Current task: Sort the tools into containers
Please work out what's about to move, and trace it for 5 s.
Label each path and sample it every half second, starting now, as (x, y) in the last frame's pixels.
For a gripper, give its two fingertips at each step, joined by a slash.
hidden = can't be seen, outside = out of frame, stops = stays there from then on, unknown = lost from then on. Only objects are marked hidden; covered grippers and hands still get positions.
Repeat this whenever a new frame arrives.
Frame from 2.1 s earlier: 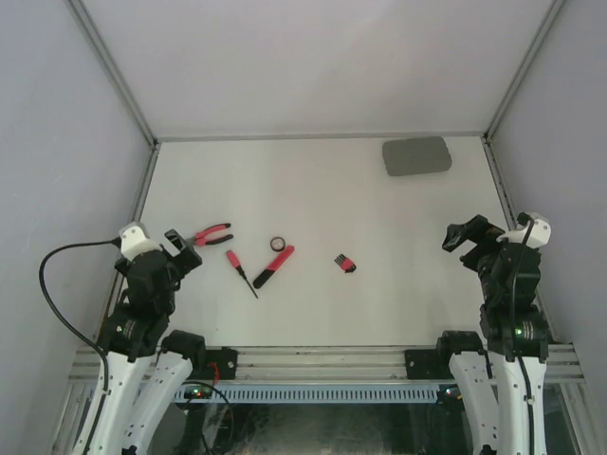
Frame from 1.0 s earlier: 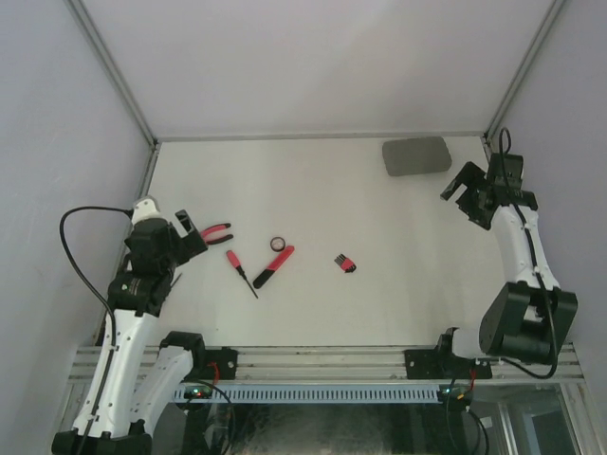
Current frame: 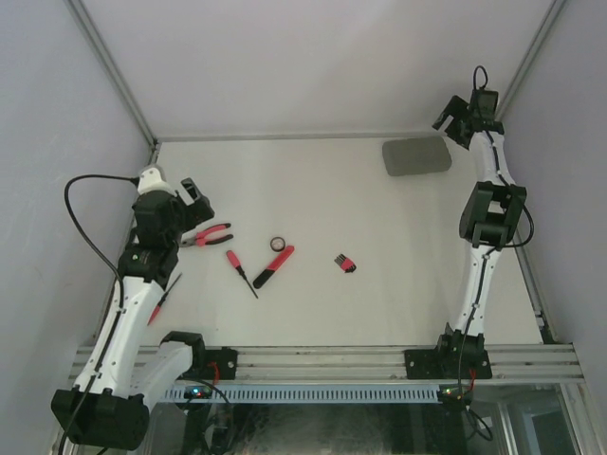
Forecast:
gray plastic tool case: (416, 155) (416, 155) (416, 156) (410, 158) (395, 163) (348, 186) (332, 207) stops
left gripper: (213, 215)/(186, 230) (217, 216)/(189, 230) (220, 218)/(193, 231) (223, 221)/(196, 233) (225, 223)/(198, 233) (227, 224)/(199, 234) stops
right gripper: (433, 127)/(451, 139) (430, 130)/(447, 141) (428, 136)/(445, 147) (423, 143)/(440, 152) (407, 152)/(425, 156) (359, 173)/(377, 168) (344, 190)/(361, 182) (332, 173)/(351, 170) (285, 175)/(305, 171) (283, 186)/(302, 182) (284, 200)/(302, 193)

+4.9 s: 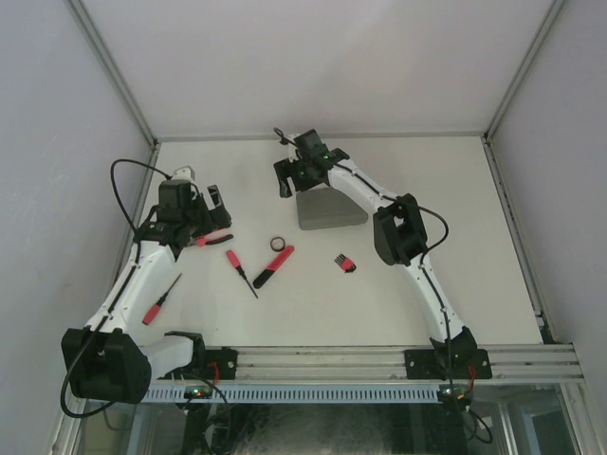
gray plastic tool case: (332, 207) (337, 218) (347, 227) (352, 229) stops
hex key set in red holder: (345, 264) (345, 264) (348, 268) (353, 275) (353, 275) (353, 275) (353, 275) (351, 276) (330, 280) (309, 283) (301, 283)
left gripper: (230, 225)/(203, 234) (228, 224)/(201, 233) (230, 224)/(202, 233) (238, 221)/(209, 229) (255, 210)/(224, 216) (262, 201)/(228, 207) (258, 198)/(224, 205) (256, 197)/(222, 205) (252, 195)/(218, 204) (247, 193)/(214, 203) (246, 192)/(214, 202)
right gripper: (283, 197)/(302, 191) (291, 219)/(308, 207) (313, 225)/(332, 214) (334, 226)/(355, 220) (338, 243)/(359, 241) (339, 260)/(360, 261) (339, 271)/(358, 270) (340, 278)/(356, 276) (323, 282)/(336, 279) (301, 276)/(314, 273) (318, 248)/(334, 248)

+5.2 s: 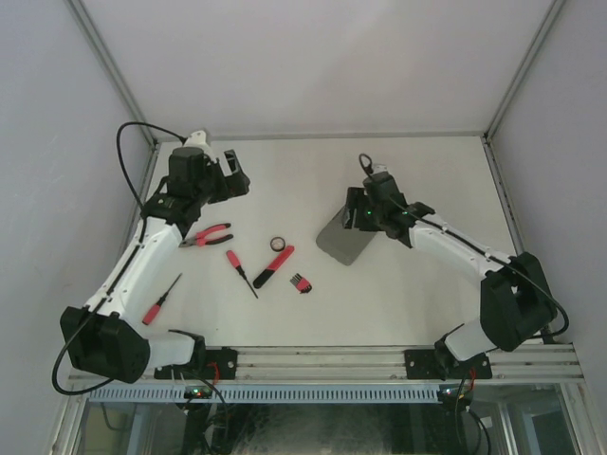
gray plastic tool case: (352, 229) (352, 229) (352, 229) (352, 229) (353, 233) (355, 238) (357, 244) (356, 244) (355, 244) stops
left gripper: (248, 191)/(215, 202) (307, 191)/(275, 196) (333, 181)/(302, 184) (342, 199)/(314, 199) (346, 221)/(321, 220) (350, 239)/(328, 238) (352, 253)/(333, 252) (343, 243)/(330, 243) (335, 239)/(328, 239) stops
right gripper: (344, 227)/(363, 230) (381, 231)/(401, 241) (380, 224)/(401, 236) (374, 225)/(395, 238) (370, 228)/(389, 241) (368, 230)/(385, 240) (365, 232)/(380, 240) (364, 235)/(379, 242) (363, 236)/(378, 242) (362, 235)/(377, 240) (361, 232)/(373, 236)

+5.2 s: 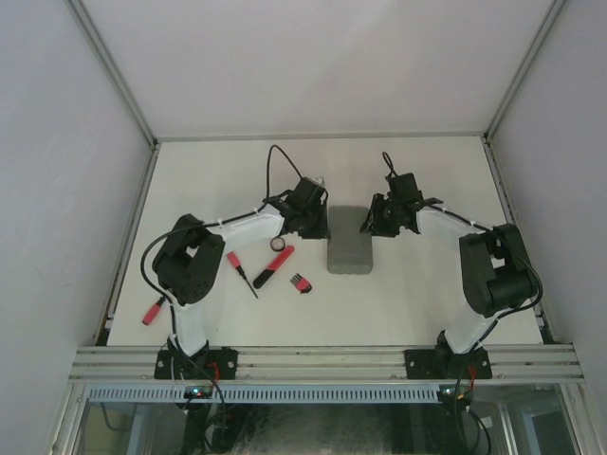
left gripper: (329, 236)/(326, 236) (326, 231)/(324, 231) (325, 226)/(322, 226) (324, 225)/(321, 225) (325, 228)/(322, 228) (324, 229)/(321, 229) (324, 229)/(321, 229) (324, 226)/(321, 226) (325, 223)/(322, 223) (325, 226)/(322, 226) (324, 228)/(322, 228)

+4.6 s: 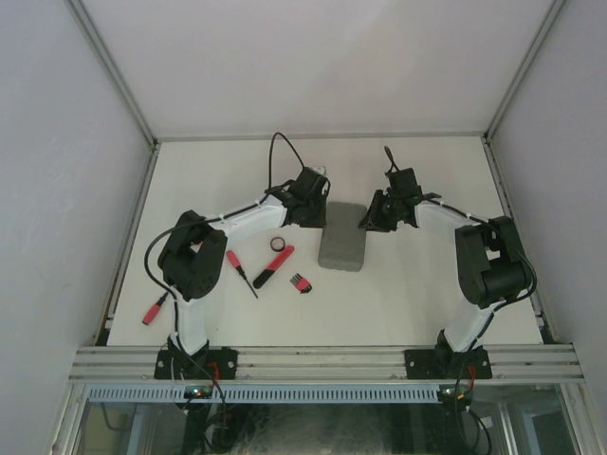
left gripper: (324, 227)/(322, 227) (325, 229)/(322, 229) (327, 229)/(324, 229) (325, 231)/(322, 231) (318, 232)/(316, 232) (315, 226)/(311, 226) (318, 214)/(313, 214) (317, 220)/(313, 220) (316, 225)/(312, 226) stops

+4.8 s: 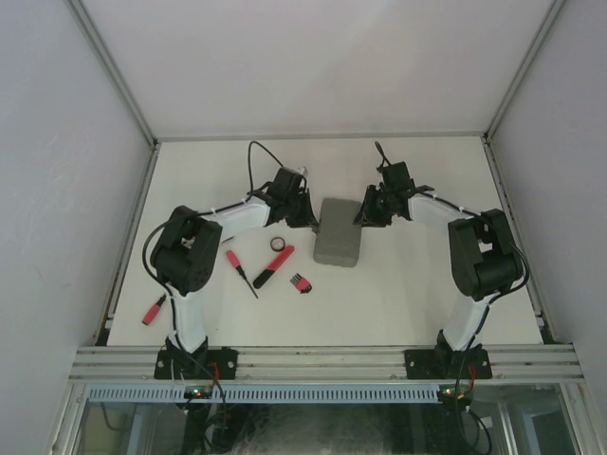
gray plastic tool case: (338, 232) (339, 230) (338, 230) (345, 233) (353, 236) (357, 239) stops
left gripper: (318, 225)/(315, 226) (321, 220)/(318, 221) (325, 213)/(323, 215) (329, 211)/(326, 213) (328, 209)/(325, 211) (322, 216)/(320, 218) (319, 221)/(316, 223) (311, 214)/(299, 218) (289, 202)/(266, 206) (267, 203)/(238, 210) (263, 213)/(233, 218)
right gripper: (354, 223)/(363, 227) (368, 219)/(386, 223) (378, 213)/(398, 219) (380, 216)/(398, 222) (376, 222)/(391, 227) (374, 239)/(387, 243) (380, 238)/(394, 243) (380, 214)/(399, 221) (390, 203)/(412, 212) (384, 211)/(404, 220) (356, 233)/(371, 235)

